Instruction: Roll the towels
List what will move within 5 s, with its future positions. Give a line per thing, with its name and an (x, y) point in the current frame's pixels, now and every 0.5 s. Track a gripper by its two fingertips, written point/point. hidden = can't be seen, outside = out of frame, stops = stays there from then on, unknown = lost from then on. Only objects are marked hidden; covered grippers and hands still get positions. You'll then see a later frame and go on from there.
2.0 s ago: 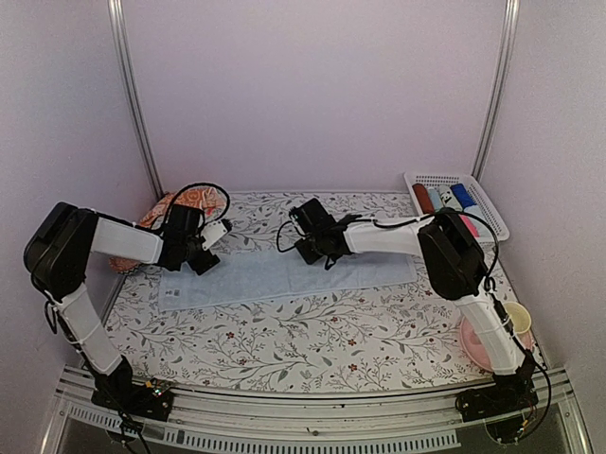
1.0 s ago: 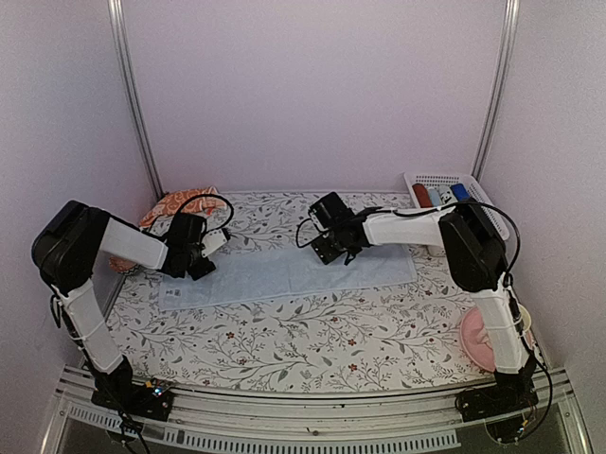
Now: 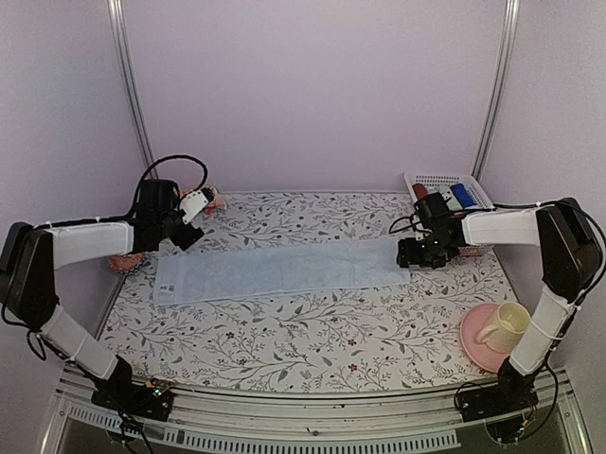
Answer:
light blue towel: (282, 270) (282, 270) (283, 270) (285, 270) (283, 269) (282, 268) (286, 267) (318, 265) (323, 266) (304, 265) (289, 266)
robot's left gripper: (177, 202)/(197, 230) (157, 227)/(181, 256) (149, 225)/(175, 253) (148, 231)/(174, 259) (146, 230)/(173, 257) (141, 231)/(168, 256) stops
robot's right gripper: (397, 261)/(421, 261) (394, 267)/(414, 268) (400, 264)/(402, 265) (410, 254)/(411, 254) (401, 229)/(402, 229) (312, 211)/(313, 211) (374, 193)/(375, 193) (439, 220)/(440, 220) (417, 209)/(418, 209) (319, 206)/(320, 205) (270, 219)/(271, 219)

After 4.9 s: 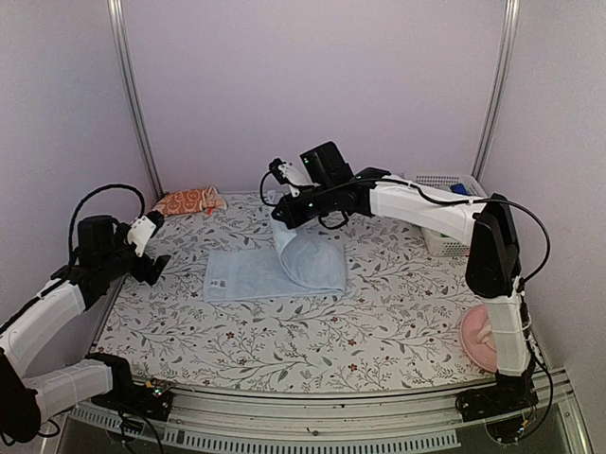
light blue towel: (290, 266) (286, 264) (280, 266) (276, 268) stops
robot's left gripper: (142, 233)/(169, 257) (142, 233)/(169, 257) (142, 233)/(169, 257) (142, 233)/(169, 257) (141, 233)/(169, 257) (142, 233)/(169, 257) (156, 226)/(181, 248) (195, 230)/(213, 241) (209, 245)/(224, 250) (215, 246)/(228, 249) (214, 253)/(227, 255)
robot's right gripper: (273, 217)/(273, 216) (260, 223)/(261, 222) (245, 219)/(246, 219) (244, 247)/(245, 247) (233, 251)/(234, 250) (224, 246)/(229, 242) (246, 264)/(260, 257) (303, 248)/(325, 241) (310, 243)/(333, 238) stops

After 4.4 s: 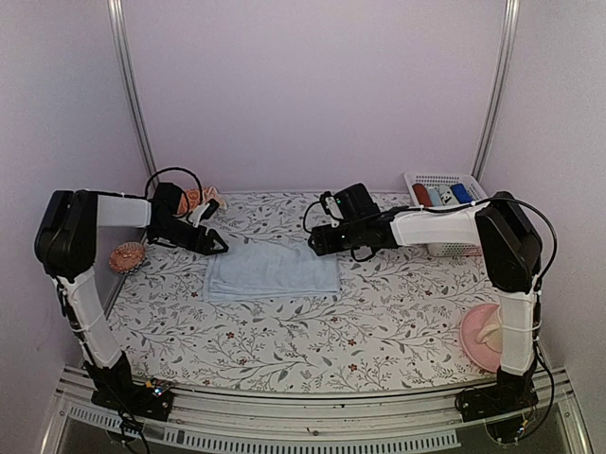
robot's left gripper: (214, 246)/(227, 249) (215, 252)/(227, 255) (216, 257)/(228, 260) (219, 258)/(226, 259) (220, 251)/(223, 251) (220, 253)/(220, 253) (217, 259)/(217, 259) (212, 260)/(212, 260) (204, 256)/(216, 260) (213, 272)/(218, 279) (216, 283)/(219, 290)
robot's right gripper: (310, 242)/(333, 238) (310, 243)/(333, 239) (311, 246)/(334, 242) (313, 252)/(336, 248) (313, 252)/(336, 248) (314, 254)/(337, 250) (316, 252)/(339, 248) (320, 258)/(343, 252) (321, 255)/(344, 249) (317, 261)/(340, 254) (319, 264)/(342, 257)

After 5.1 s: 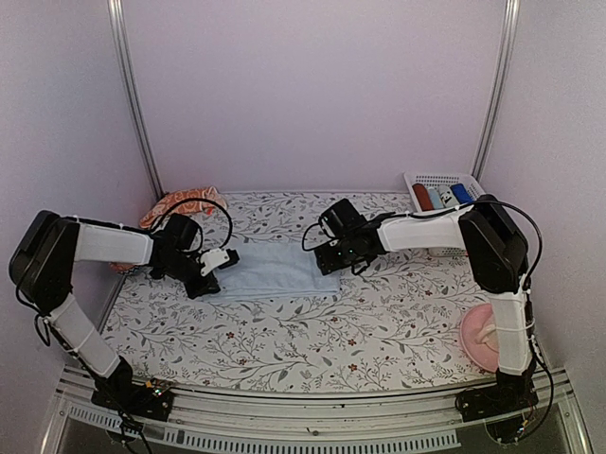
robot's left gripper: (216, 284)/(219, 291) (218, 290)/(218, 290) (218, 287)/(218, 287) (214, 294)/(214, 295) (213, 269)/(220, 290) (231, 248)/(231, 249) (223, 257)/(223, 257) (217, 252)/(227, 258) (231, 228)/(243, 239) (258, 234)/(264, 237) (256, 243)/(265, 246)
robot's right gripper: (319, 264)/(342, 257) (320, 264)/(343, 256) (321, 263)/(345, 255) (324, 263)/(347, 255) (321, 268)/(344, 259) (304, 259)/(320, 255) (304, 270)/(319, 268) (308, 272)/(323, 270) (293, 230)/(308, 231) (287, 235)/(300, 241) (291, 239)/(303, 246)

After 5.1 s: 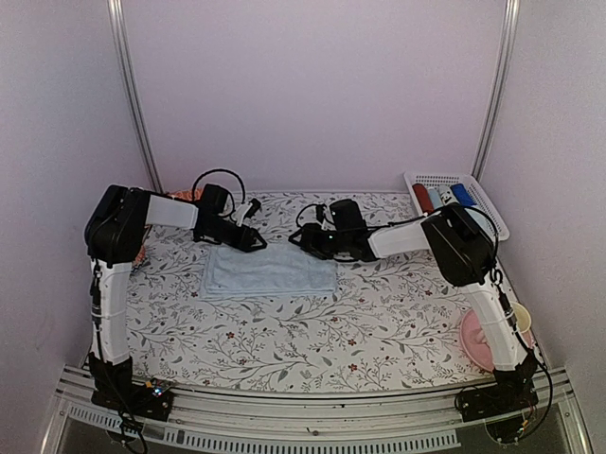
light blue towel: (269, 270) (269, 270) (269, 270) (287, 270) (312, 278) (320, 285) (320, 284) (320, 283) (320, 283) (325, 277) (330, 269)
robot's left gripper: (255, 242)/(265, 246) (241, 213)/(260, 221) (198, 228)/(216, 238) (180, 238)/(199, 254) (175, 240)/(193, 255) (176, 242)/(193, 258) (175, 244)/(192, 261) (175, 243)/(193, 260) (176, 244)/(193, 261) (177, 244)/(193, 263) (224, 251)/(229, 287)
robot's right gripper: (291, 239)/(303, 246) (298, 224)/(314, 229) (301, 231)/(319, 232) (322, 251)/(341, 250) (353, 306)/(373, 302) (306, 251)/(335, 243) (303, 252)/(328, 247) (303, 247)/(327, 245) (289, 240)/(314, 235) (300, 243)/(325, 241) (316, 232)/(345, 230)

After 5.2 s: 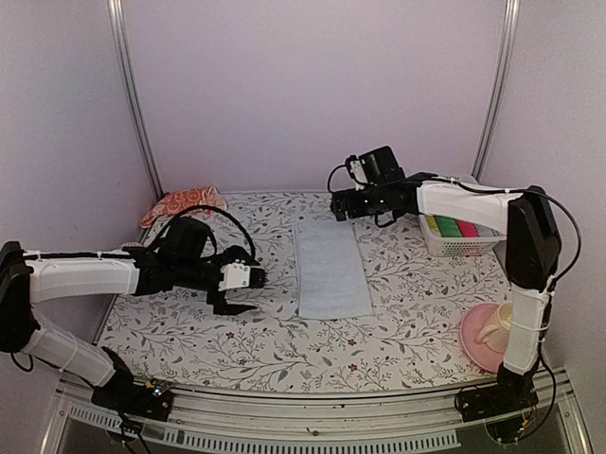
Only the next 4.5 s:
light blue towel: (330, 268) (330, 268) (330, 268) (330, 268) (326, 270) (323, 272) (321, 276) (319, 279) stops
robot's left gripper: (259, 266)/(256, 308) (295, 293)/(285, 324) (306, 297)/(300, 320) (301, 313)/(301, 313) (290, 312)/(290, 312) (290, 312)/(290, 313) (289, 314)/(289, 314) (282, 303)/(279, 325) (283, 302)/(277, 327) (282, 309)/(278, 330)
robot's right gripper: (332, 209)/(364, 203) (371, 243)/(404, 234) (395, 250)/(428, 242) (383, 270)/(415, 253) (348, 325)/(361, 288) (337, 338)/(344, 306) (347, 322)/(347, 320) (338, 327)/(338, 325) (340, 329)/(340, 328) (342, 331)/(342, 330)

